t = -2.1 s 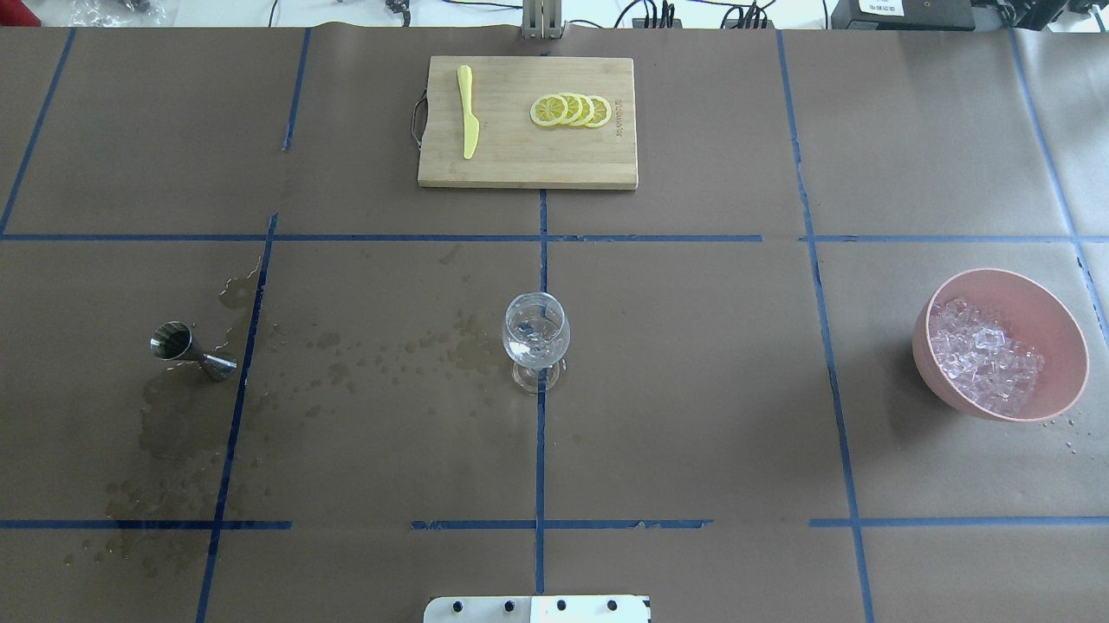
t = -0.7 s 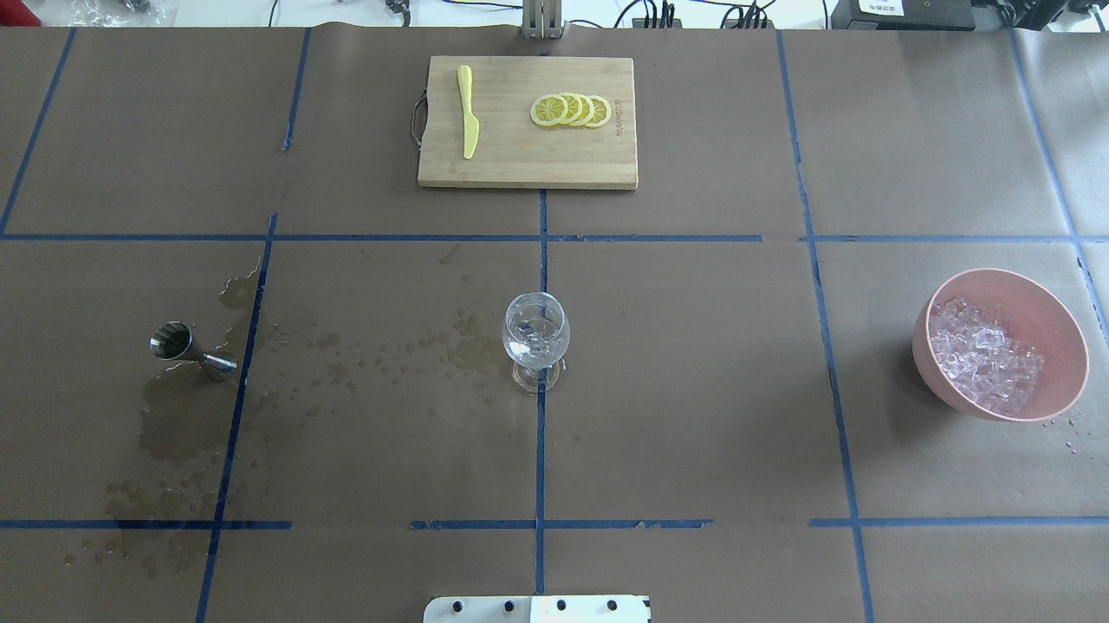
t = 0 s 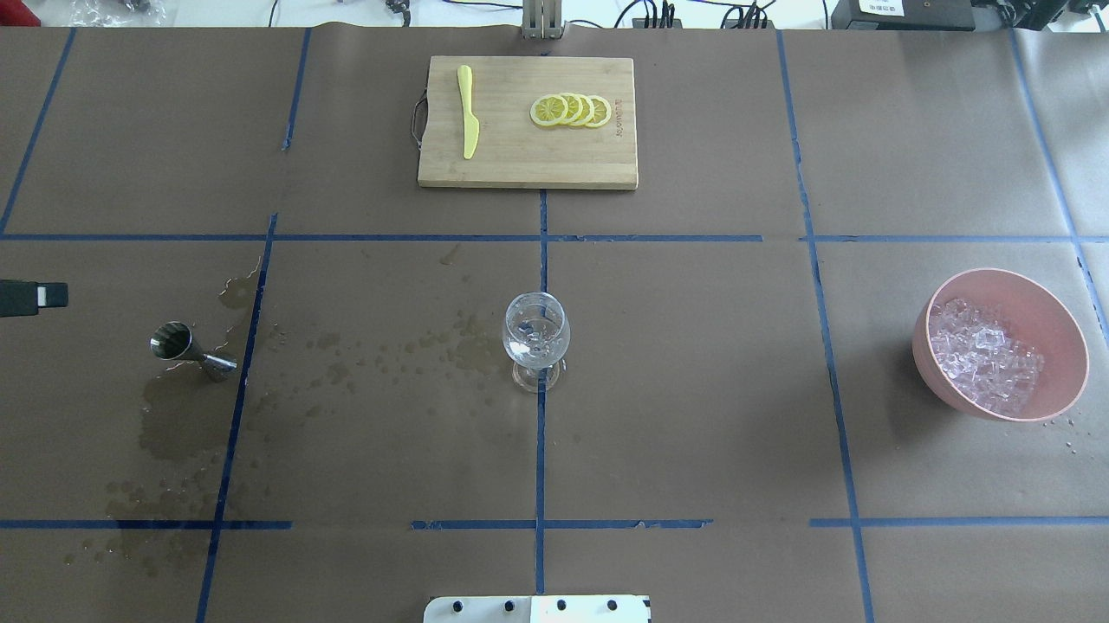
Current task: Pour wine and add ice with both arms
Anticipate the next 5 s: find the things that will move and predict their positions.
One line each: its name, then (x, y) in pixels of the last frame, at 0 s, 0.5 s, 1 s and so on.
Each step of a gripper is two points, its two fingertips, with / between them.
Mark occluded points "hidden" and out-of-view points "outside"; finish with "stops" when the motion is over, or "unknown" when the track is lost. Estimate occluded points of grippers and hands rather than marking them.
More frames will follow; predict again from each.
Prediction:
steel jigger: (191, 351) (191, 351) (191, 351) (191, 351) (191, 351) (191, 351) (191, 351) (191, 351) (190, 351) (186, 340) (178, 308)
robot's left gripper: outside/(69, 295) (101, 370)/(172, 368) (135, 401)/(205, 396) (140, 391)/(208, 385) (163, 373)/(227, 366) (170, 361)/(229, 355) (185, 358)/(235, 353) (184, 351)/(226, 347) (187, 346)/(220, 343) (194, 336)/(210, 335) (188, 304)/(203, 302)
robot's right gripper: outside outside outside outside (1064, 195)/outside (1037, 207)/outside (1020, 218)/(1095, 238) (1015, 221)/(1090, 241) (1013, 222)/(1088, 242) (1015, 227)/(1091, 247) (1019, 240)/(1093, 257)

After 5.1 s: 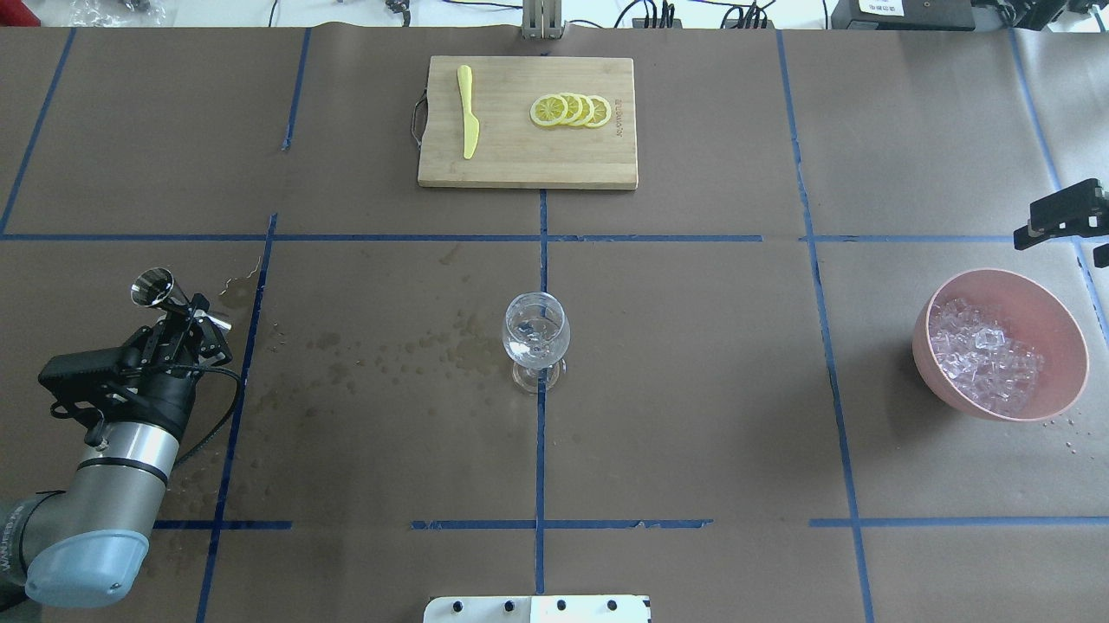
steel jigger: (177, 303) (163, 257) (154, 204) (175, 152) (265, 144) (342, 178) (418, 218) (457, 247) (478, 273) stops
robot's left gripper: (187, 298)/(203, 296) (176, 253)/(193, 252) (166, 198)/(185, 199) (186, 149)/(206, 152) (275, 145)/(294, 149) (378, 175)/(396, 181) (427, 223)/(444, 230) (454, 256)/(471, 265) (467, 267)/(483, 278) (470, 261)/(483, 273) (470, 257)/(479, 270)
robot's right gripper: (1018, 244)/(1092, 259) (1010, 281)/(1085, 288) (995, 309)/(1070, 314) (991, 322)/(1064, 325) (984, 318)/(1055, 322) (976, 315)/(1046, 320) stops

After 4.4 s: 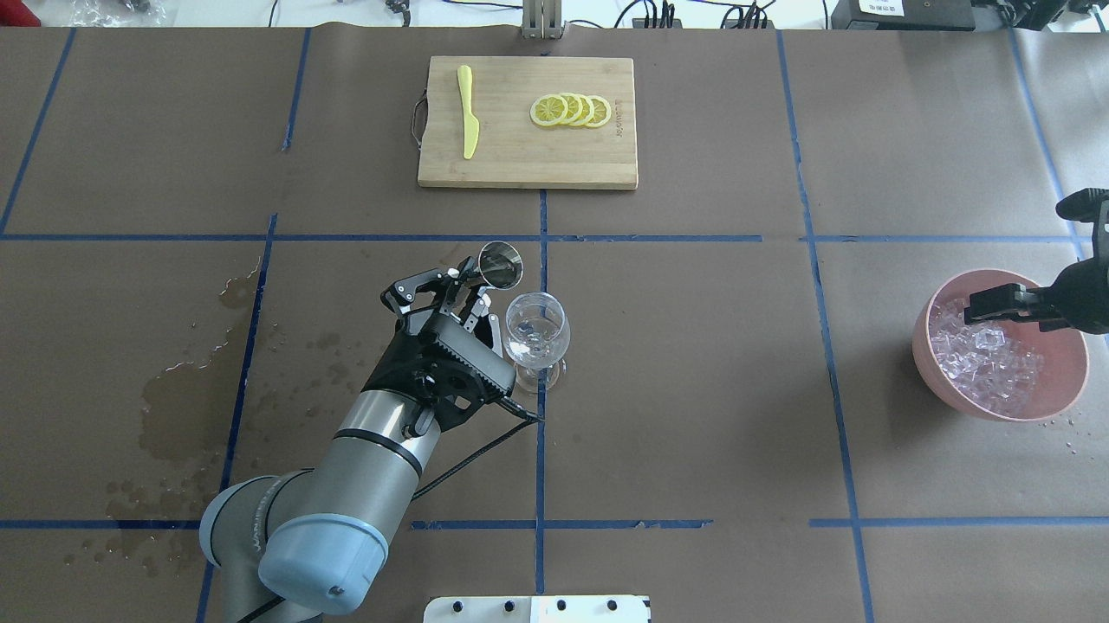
steel jigger: (487, 275) (481, 273) (476, 270) (466, 266) (455, 258) (453, 259) (461, 265) (470, 266) (478, 267) (468, 258) (405, 233)
robot's left gripper: (471, 263)/(485, 275) (470, 257)/(480, 271) (468, 252)/(476, 266) (461, 244)/(467, 258) (452, 235)/(456, 248) (450, 235)/(452, 248) (458, 243)/(460, 256) (459, 240)/(465, 254) (466, 248)/(479, 261) (461, 240)/(476, 252) (403, 222)/(420, 233)

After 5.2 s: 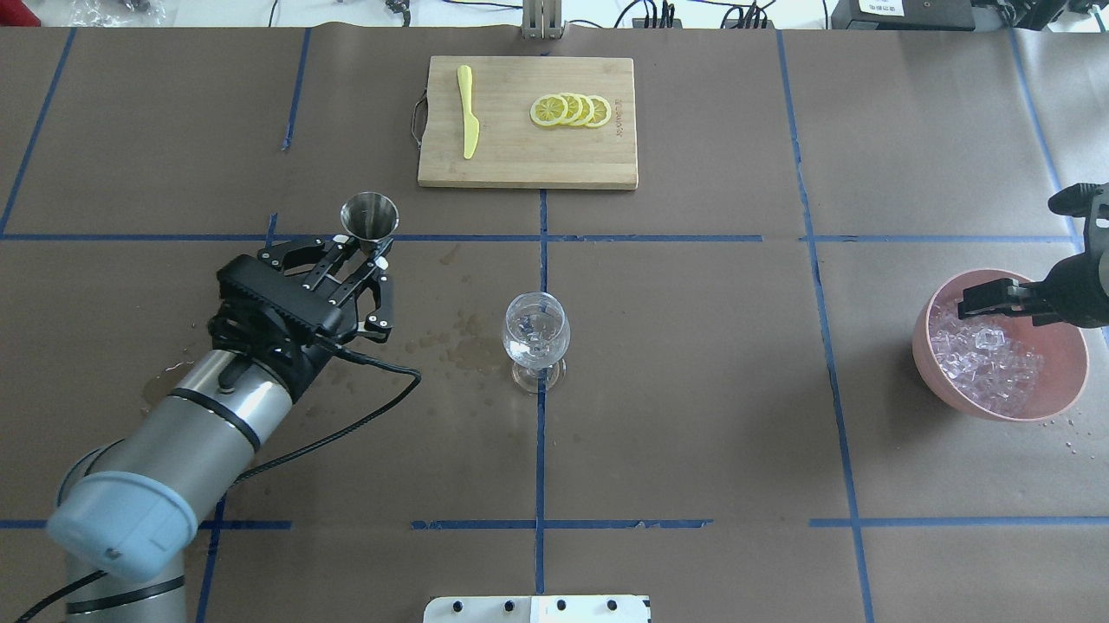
steel jigger: (371, 232) (306, 227) (299, 230) (285, 244) (261, 267) (241, 280) (233, 290) (220, 301) (198, 316) (187, 328) (187, 334)
clear ice cube: (988, 339) (988, 339) (988, 339) (987, 339) (984, 339) (982, 338) (986, 325) (992, 300) (996, 269) (993, 238) (983, 220)
robot's left gripper: (368, 230)/(386, 240) (308, 228)/(326, 238) (306, 231)/(324, 241) (293, 246)/(310, 254) (274, 267)/(290, 275) (253, 278)/(268, 285) (248, 286)/(263, 293) (231, 297)/(246, 301) (209, 314)/(223, 316) (197, 326)/(212, 328) (198, 330)/(213, 332)
robot's right gripper: (962, 312)/(1031, 317) (964, 322)/(1034, 326) (963, 333)/(1032, 336) (963, 343)/(1025, 346) (965, 347)/(1019, 350) (978, 348)/(998, 349) (979, 337)/(999, 338) (993, 305)/(1013, 307) (990, 277)/(1011, 279) (988, 243)/(1008, 245) (974, 226)/(993, 229)

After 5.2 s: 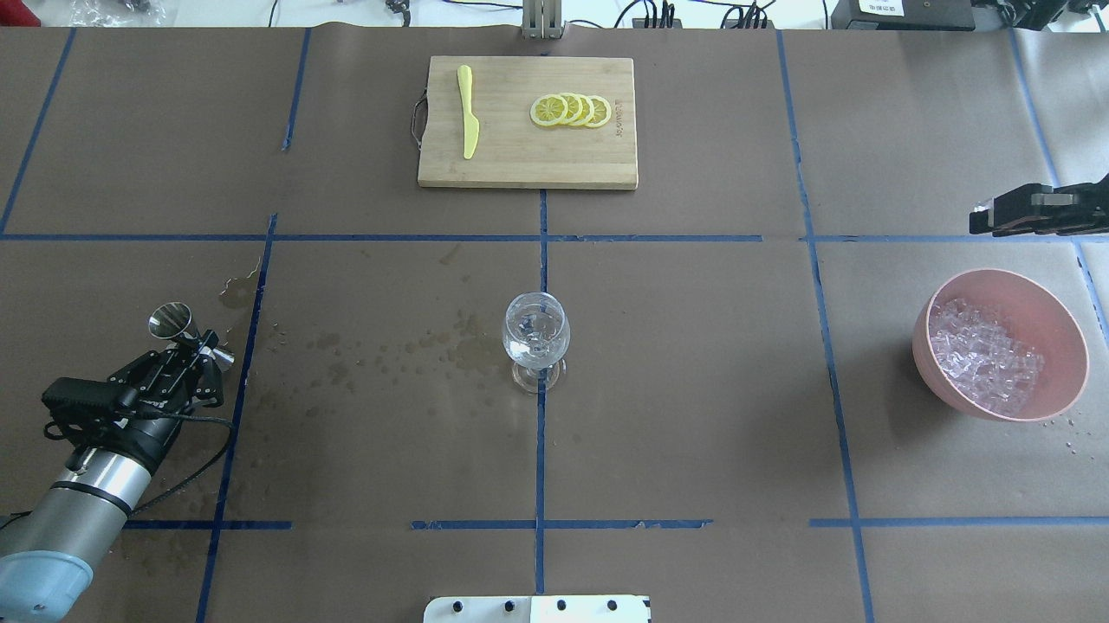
clear ice cube: (979, 215) (977, 213) (976, 212) (976, 211) (965, 199) (954, 189) (897, 187) (795, 202) (674, 236) (573, 265) (522, 297)
robot's left gripper: (200, 332)/(215, 334) (205, 335)/(220, 337) (204, 336)/(223, 339) (200, 336)/(227, 340) (191, 351)/(252, 362) (189, 367)/(249, 381) (149, 385)/(209, 402) (132, 412)/(190, 432) (127, 444)/(181, 468) (111, 461)/(164, 485) (105, 461)/(158, 484)
robot's right gripper: (971, 224)/(991, 226) (969, 221)/(988, 223) (968, 221)/(988, 223) (968, 220)/(987, 222) (956, 208)/(976, 211) (944, 197)/(963, 200) (889, 197)/(908, 202) (786, 207)/(805, 214) (662, 247)/(682, 254) (555, 271)/(576, 276) (513, 305)/(534, 309)

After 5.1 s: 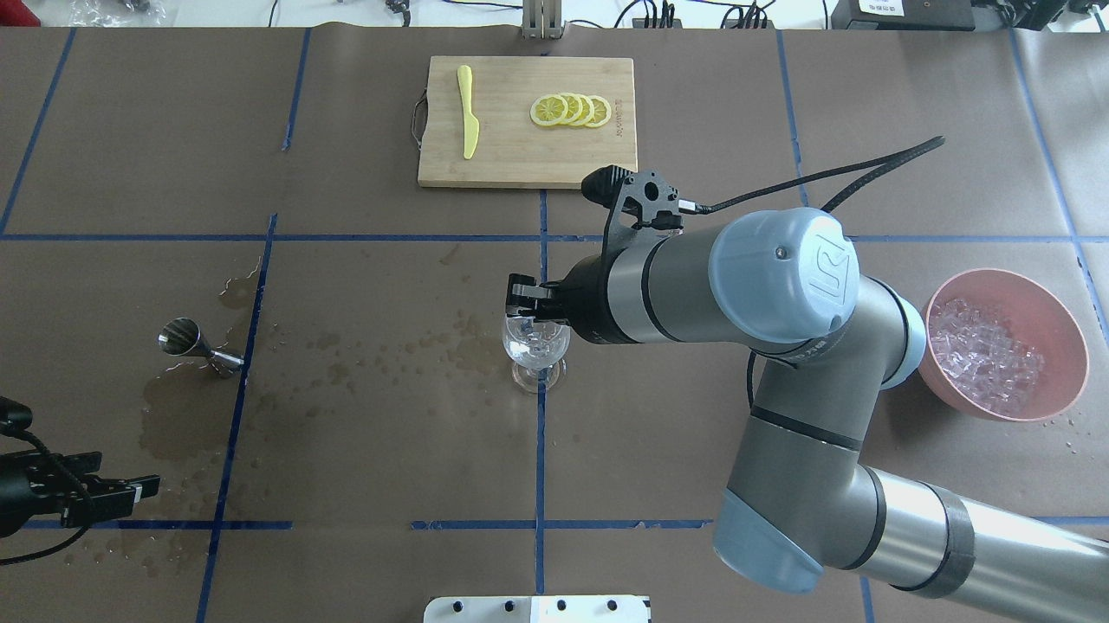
clear ice cube: (518, 303) (516, 314) (519, 323) (526, 331) (532, 336) stops
robot's left gripper: (104, 461)/(157, 483) (99, 458)/(153, 480) (97, 459)/(150, 480) (91, 461)/(144, 480) (87, 467)/(144, 486) (74, 489)/(129, 506) (46, 445)/(102, 470) outside/(55, 366) outside outside outside
robot's right gripper: (513, 308)/(534, 312) (512, 322)/(533, 327) (510, 329)/(532, 337) (497, 324)/(544, 340) (494, 308)/(568, 335) (554, 252)/(630, 288) (654, 205)/(728, 234) (737, 195)/(815, 203) (818, 172)/(897, 169) (933, 143)/(1008, 133) (1078, 138)/outside

